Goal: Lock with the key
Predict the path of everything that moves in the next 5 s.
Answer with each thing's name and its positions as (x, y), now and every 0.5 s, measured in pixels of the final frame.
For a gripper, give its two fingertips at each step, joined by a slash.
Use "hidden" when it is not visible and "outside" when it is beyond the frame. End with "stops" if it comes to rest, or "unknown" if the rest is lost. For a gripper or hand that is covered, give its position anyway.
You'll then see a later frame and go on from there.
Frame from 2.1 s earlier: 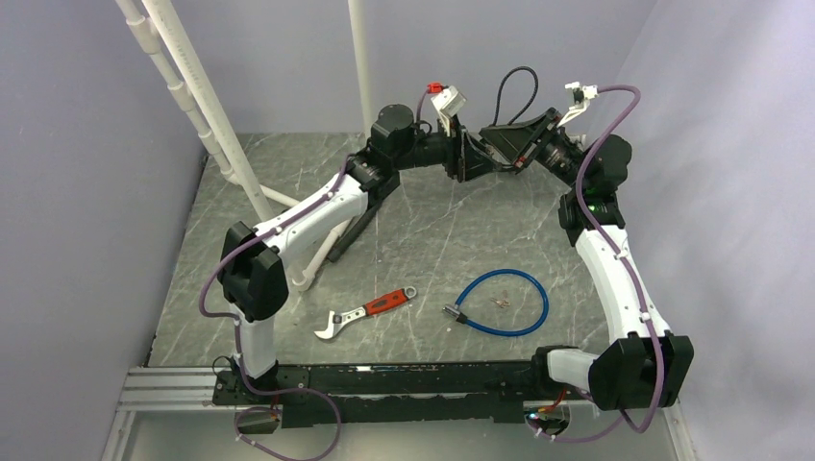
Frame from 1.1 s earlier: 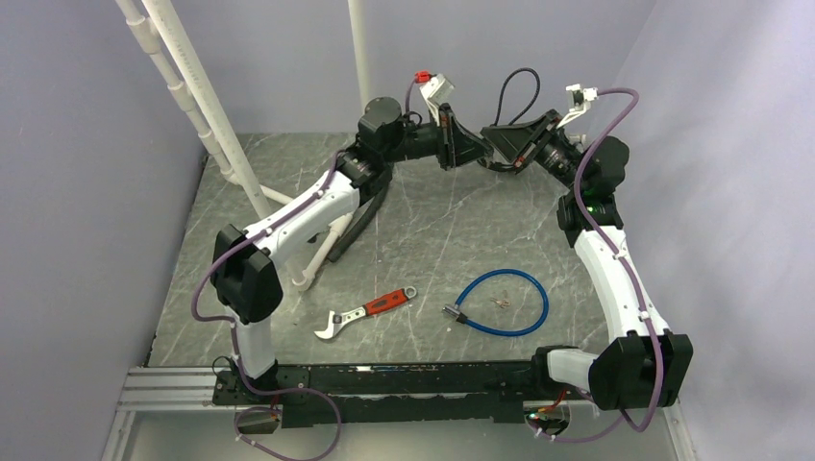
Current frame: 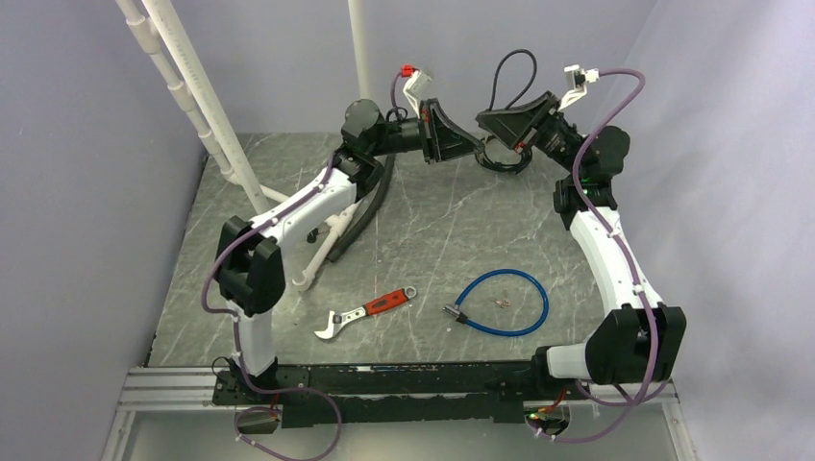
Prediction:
black cable padlock: (508, 90) (517, 106) (490, 199) (486, 231) (483, 230) (490, 221) (489, 228) (480, 241) stops
small silver key: (483, 153) (480, 169) (466, 198) (458, 208) (455, 208) (452, 202) (452, 203) (450, 206) (462, 219) hidden hidden
robot's left gripper: (484, 147)/(484, 147) (482, 167)/(482, 167) (465, 197)/(465, 197) (458, 205)/(458, 205) (456, 205)/(456, 205) (453, 198)/(453, 198) (452, 199)/(452, 199) (450, 203)/(450, 203) (469, 220)/(469, 220) (485, 228)/(485, 228) (487, 237)/(488, 237)
robot's right gripper: (479, 114)/(481, 112) (492, 121)/(496, 119) (493, 231)/(496, 229) (498, 259)/(500, 256) (494, 252)/(495, 249) (476, 236)/(480, 238) (468, 232)/(471, 238) (455, 225)/(463, 254) (496, 188)/(509, 203) (517, 201)/(532, 216) (518, 206)/(533, 221)

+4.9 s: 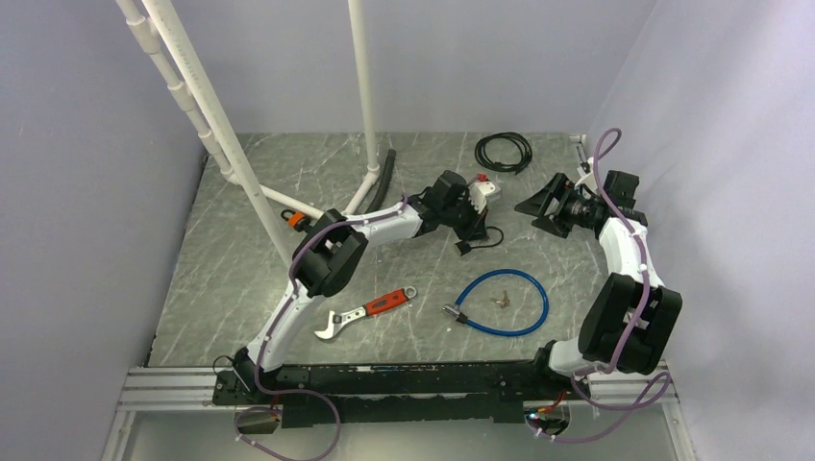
orange padlock: (295, 219) hidden hidden hidden (295, 219) hidden hidden hidden hidden (317, 229) hidden
robot's left gripper: (487, 238)/(487, 238) (487, 224)/(493, 234) (444, 197)/(452, 223) (348, 219)/(345, 243) (320, 222)/(313, 243) (338, 214)/(330, 235) (325, 215)/(319, 235) (318, 221)/(311, 238) (315, 235)/(313, 239) (334, 228)/(334, 229) (369, 232)/(369, 232)
robot's right gripper: (517, 206)/(533, 221) (519, 205)/(535, 220) (527, 190)/(546, 199) (523, 196)/(544, 201) (522, 199)/(542, 202) (520, 201)/(540, 203) stops

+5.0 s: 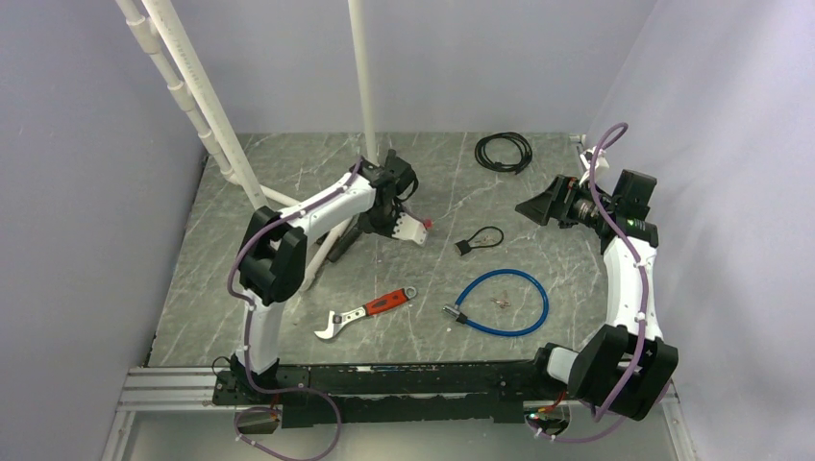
orange padlock: hidden (313, 237) (311, 236) (309, 236) (308, 237) hidden hidden hidden (419, 241) stops
robot's left gripper: (369, 230)/(369, 230) (370, 219)/(364, 241) (323, 227)/(316, 246) (321, 226)/(314, 245) (317, 234)/(313, 246) (366, 210)/(357, 223) (422, 239)/(410, 249) (433, 193)/(424, 224) (394, 223)/(406, 237) (401, 230)/(418, 233) (382, 212)/(404, 224)
robot's right gripper: (518, 206)/(538, 206) (517, 207)/(537, 208) (516, 208)/(535, 209) (515, 210)/(534, 212) (516, 210)/(535, 211) (514, 205)/(532, 207) (506, 214)/(525, 218) (494, 217)/(515, 220) (469, 212)/(487, 214) (425, 213)/(441, 214) (407, 232)/(428, 221)

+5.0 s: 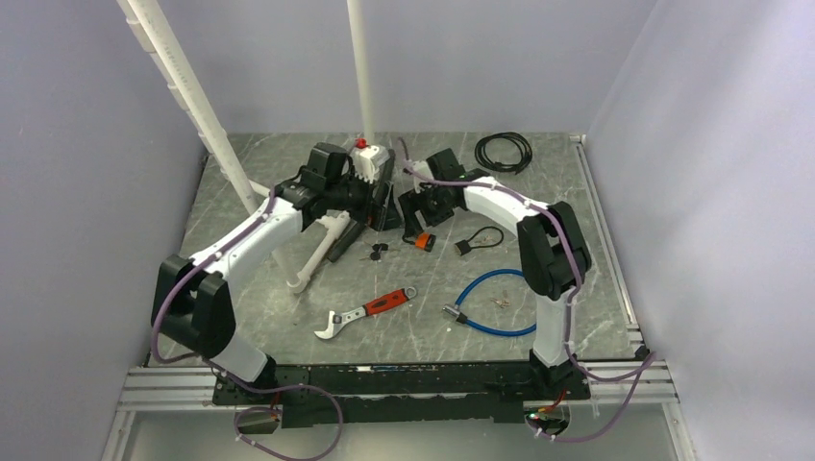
orange padlock: (419, 241) (419, 241) (419, 241) (428, 222) (447, 198) (466, 183) (471, 175) (487, 158) (502, 142) (497, 155) (492, 168)
bunch of black-headed keys: (377, 251) (377, 251) (377, 251) (377, 251) (377, 251) (377, 250) (375, 248) (401, 225) (433, 199) (440, 200) (448, 202)
robot's left gripper: (381, 211)/(403, 224) (367, 218)/(392, 233) (361, 227)/(386, 239) (382, 222)/(391, 243) (382, 230)/(381, 249) (388, 237)/(384, 254) (385, 244)/(384, 246) (402, 230)/(402, 230) (437, 187)/(437, 187) (462, 177)/(462, 177) (463, 186)/(463, 186)
robot's right gripper: (407, 235)/(427, 224) (411, 251)/(430, 236) (420, 250)/(430, 242) (430, 229)/(442, 225) (442, 205)/(454, 205) (460, 186)/(470, 191) (466, 175)/(475, 181) (471, 165)/(479, 173) (494, 137)/(494, 151) (491, 152)/(489, 168) (487, 162)/(484, 178)

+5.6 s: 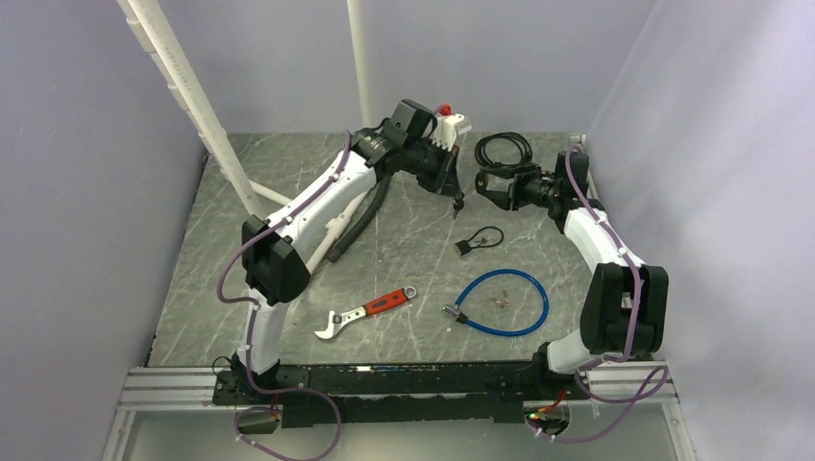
orange padlock: (485, 183) (488, 193) (493, 202) (500, 205) (502, 206) (503, 204) (502, 203) (502, 201) (502, 201) (502, 201) (496, 206)
bunch of black-headed keys: (457, 204) hidden hidden hidden hidden hidden (401, 247) (399, 245) (400, 248) (401, 252) hidden
robot's left gripper: (461, 195)/(461, 195) (444, 200)/(444, 200) (443, 208)/(443, 208) (407, 209)/(407, 209) (403, 232)/(403, 232) (406, 240)/(413, 260) (384, 215)/(393, 227) (392, 229)/(401, 239) (398, 238)/(404, 246) (400, 242)/(403, 246) (417, 223)/(419, 228)
robot's right gripper: (482, 172)/(480, 189) (481, 184)/(482, 201) (486, 198)/(489, 214) (496, 201)/(500, 217) (498, 201)/(502, 217) (499, 200)/(503, 215) (498, 195)/(502, 210) stops

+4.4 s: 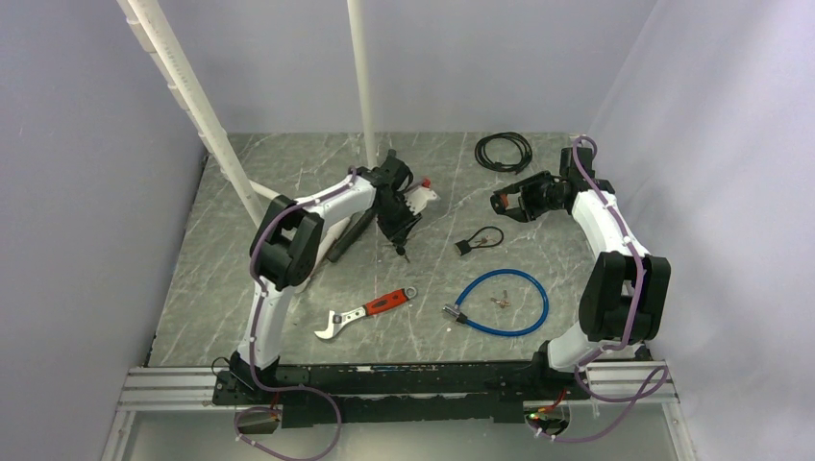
bunch of black-headed keys: (401, 251) hidden hidden hidden hidden hidden hidden hidden hidden hidden (441, 252)
robot's left gripper: (400, 241)/(402, 246) (405, 231)/(407, 236) (441, 204)/(443, 210) (451, 220)/(452, 227) (450, 221)/(452, 228) (447, 220)/(448, 226) (449, 221)/(450, 227) (447, 223)/(449, 229) stops
robot's right gripper: (498, 195)/(502, 210) (496, 197)/(500, 213) (487, 203)/(490, 219) (481, 207)/(484, 223) (471, 207)/(475, 223) (467, 209)/(472, 225) stops

